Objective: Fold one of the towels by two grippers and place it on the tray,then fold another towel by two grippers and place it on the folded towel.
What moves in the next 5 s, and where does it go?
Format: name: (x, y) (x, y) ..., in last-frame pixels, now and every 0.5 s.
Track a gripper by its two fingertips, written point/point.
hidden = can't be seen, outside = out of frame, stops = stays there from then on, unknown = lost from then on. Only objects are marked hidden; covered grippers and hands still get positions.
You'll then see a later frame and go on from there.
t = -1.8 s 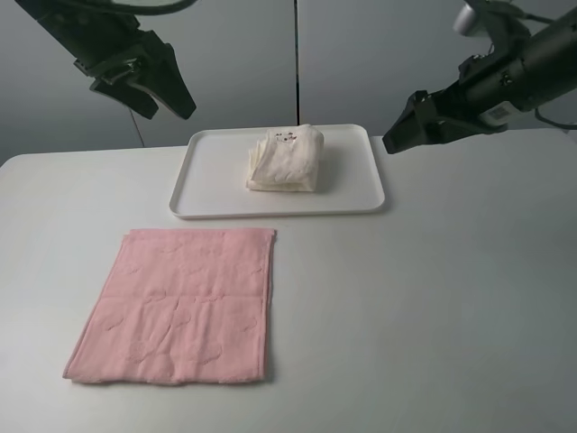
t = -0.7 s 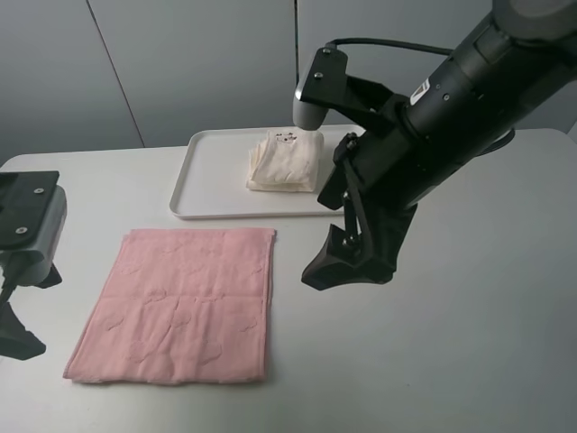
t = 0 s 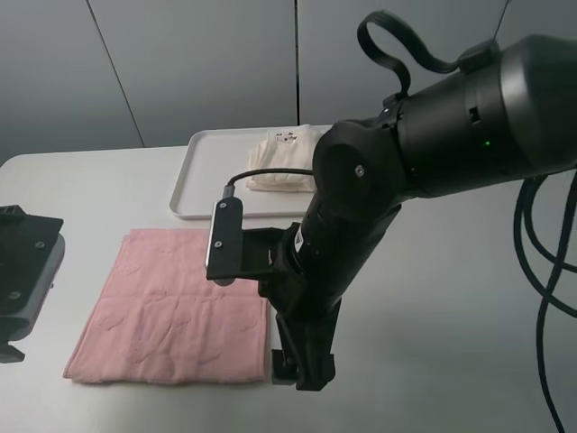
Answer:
left gripper: (22, 358)/(43, 293) (51, 391)/(68, 326) (64, 415)/(80, 348) (67, 424)/(84, 355) (69, 424)/(85, 355) (70, 423)/(85, 355) (70, 423)/(86, 354) (71, 423)/(86, 354) (73, 423)/(87, 354) (77, 418)/(90, 354) (84, 400)/(92, 360)
right gripper: (278, 381)/(285, 316) (274, 385)/(282, 321) (267, 397)/(276, 332) (259, 415)/(269, 349) (249, 425)/(262, 358) (238, 428)/(253, 362) (230, 431)/(247, 367) (230, 426)/(244, 374) (227, 408)/(237, 382) (229, 393)/(233, 386) (229, 393)/(233, 386)

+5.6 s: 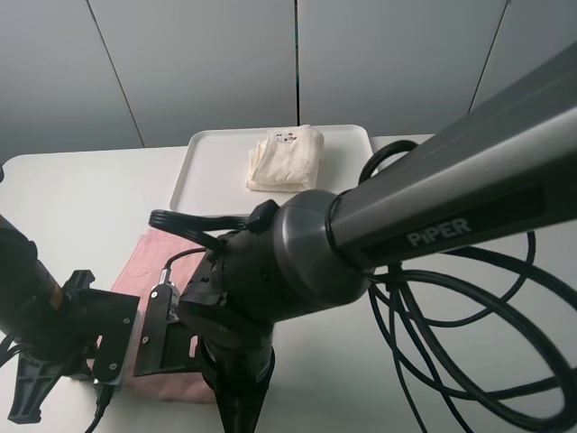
pink towel: (187, 314) (187, 314) (200, 299) (209, 281) (213, 268) (216, 257) (218, 251) stops
left gripper: (91, 377)/(94, 369) (93, 373)/(95, 365) (109, 338)/(112, 331) (120, 308)/(123, 300) (128, 282)/(131, 276) (136, 258)/(140, 251) (146, 248)/(149, 242) (151, 241)/(154, 235) (154, 239)/(153, 226) (135, 233)/(151, 221) (102, 239)/(153, 236)
right gripper: (229, 393)/(233, 386) (230, 393)/(234, 385) (250, 339)/(254, 332) (261, 300)/(265, 293) (262, 279)/(265, 272) (261, 259)/(264, 253) (261, 245)/(265, 239) (261, 242)/(265, 236) (260, 262)/(281, 236) (266, 270)/(310, 232) (274, 260)/(336, 229)

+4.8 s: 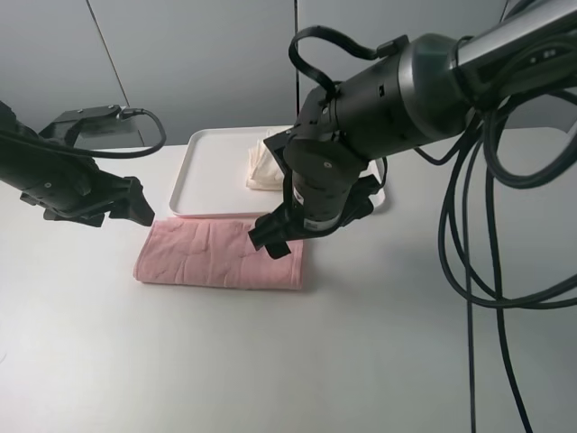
left gripper: (99, 226)/(151, 225) (96, 251)/(148, 251) (95, 253)/(146, 254) (102, 257)/(151, 257) (107, 260)/(154, 260) stops
right gripper: (277, 257)/(338, 226) (272, 265)/(334, 234) (271, 269)/(333, 240) (270, 269)/(332, 240) (266, 267)/(328, 241) (265, 261)/(326, 240) (264, 252)/(326, 239) (266, 254)/(325, 244) (270, 265)/(324, 255) (276, 269)/(316, 261) (283, 268)/(302, 263)

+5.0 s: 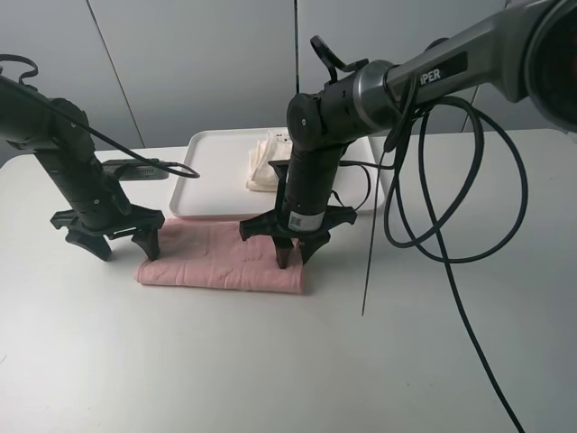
pink towel: (221, 254) (221, 254) (220, 254) (217, 252) (204, 252) (193, 253) (190, 253) (186, 253) (183, 253) stops
left gripper: (107, 260)/(154, 260) (107, 260)/(154, 260) (107, 260)/(154, 260) (107, 260)/(154, 260) (107, 260)/(154, 260) (107, 260)/(154, 260) (107, 260)/(154, 260) (107, 260)/(154, 260) (107, 260)/(154, 260) (105, 259)/(152, 259) (106, 240)/(153, 241)
right gripper: (283, 268)/(303, 263) (282, 269)/(295, 263) (279, 262)/(289, 257) (270, 252)/(280, 246) (240, 244)/(251, 240) (219, 240)/(230, 237) (203, 236)/(213, 236) (187, 233)/(197, 235) (174, 234)/(184, 237) (168, 235)/(178, 239) (164, 233)/(178, 238)

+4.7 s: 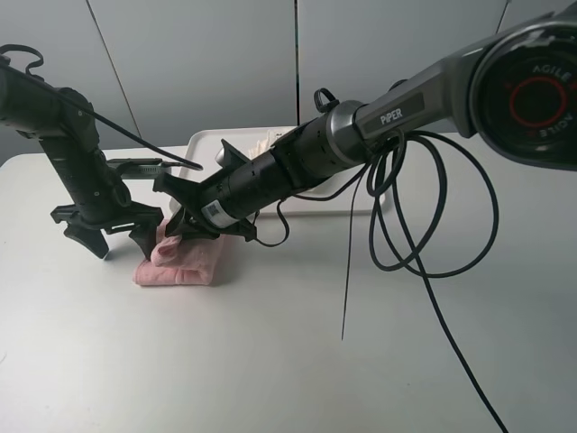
pink towel: (181, 253) (180, 251) (179, 249) (179, 246) (179, 244) (179, 242) (179, 241) (178, 242) (178, 242) (165, 245) (161, 240)
left gripper: (104, 258)/(151, 259) (108, 225)/(155, 227) (110, 201)/(157, 202) (109, 191)/(156, 192) (109, 191)/(156, 192) (109, 191)/(156, 192) (109, 191)/(156, 192) (109, 191)/(156, 192) (113, 191)/(160, 192) stops
right gripper: (167, 235)/(178, 238) (162, 231)/(179, 239) (154, 228)/(179, 240) (149, 227)/(181, 241) (170, 229)/(200, 241) (191, 231)/(220, 242) (202, 231)/(231, 240) (192, 237)/(221, 247) (182, 233)/(216, 250) (176, 244)/(198, 258) (175, 238)/(190, 247)

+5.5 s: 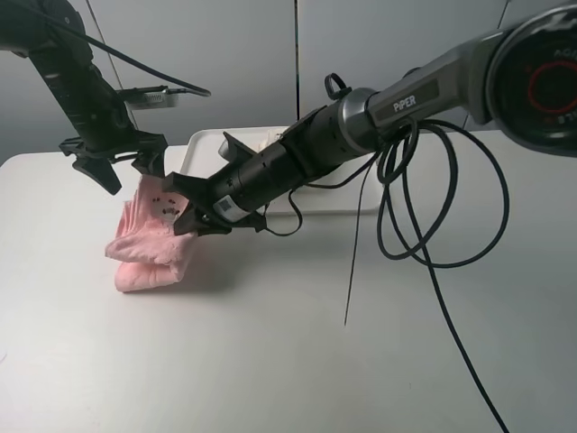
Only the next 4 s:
pink towel: (157, 235) (200, 188) (222, 129) (229, 107) (259, 123) (276, 137) (279, 141) stops
left gripper: (114, 194)/(160, 193) (117, 192)/(162, 192) (116, 188)/(161, 189) (116, 189)/(161, 189) (116, 190)/(161, 190) (115, 190)/(160, 190) (113, 182)/(158, 183) (110, 170)/(155, 173) (30, 134)/(87, 135)
right gripper: (175, 232)/(183, 235) (217, 183)/(225, 186) (238, 125)/(246, 128) (244, 104)/(252, 107) (272, 117)/(280, 120) (288, 131)/(297, 133) (295, 105)/(322, 102) (304, 59)/(357, 48) (393, 97)/(464, 75)

